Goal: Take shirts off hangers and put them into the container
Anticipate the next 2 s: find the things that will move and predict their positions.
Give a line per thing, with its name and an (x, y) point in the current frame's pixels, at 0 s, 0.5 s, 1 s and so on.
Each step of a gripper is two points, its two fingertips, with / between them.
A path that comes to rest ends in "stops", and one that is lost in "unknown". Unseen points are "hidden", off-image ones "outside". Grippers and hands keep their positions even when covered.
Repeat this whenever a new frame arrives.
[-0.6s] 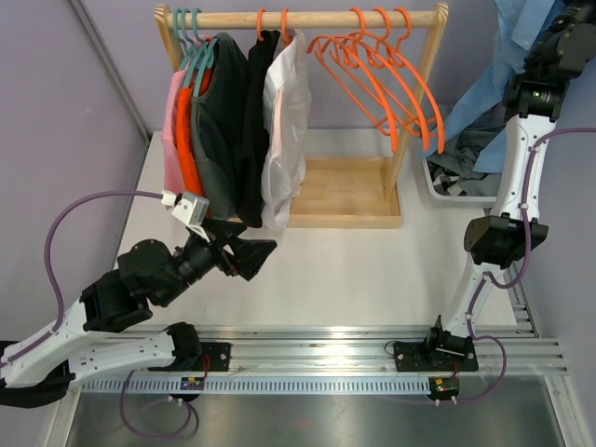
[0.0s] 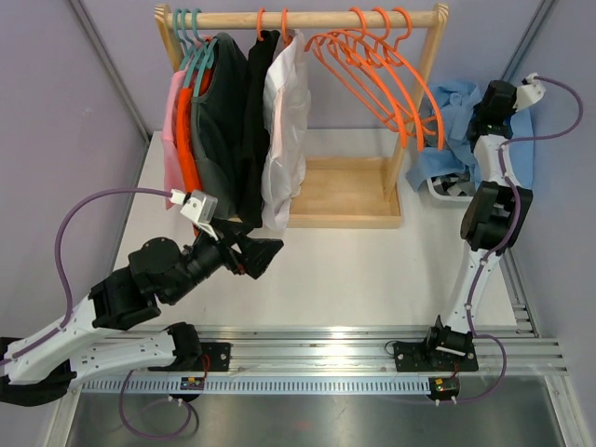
light blue shirt: (470, 135) (468, 147) (469, 158) stops
robot's right gripper: (492, 105)/(492, 105) (472, 142)/(472, 142) (455, 136)/(476, 154) (482, 60)/(512, 81) (424, 116)/(457, 109)

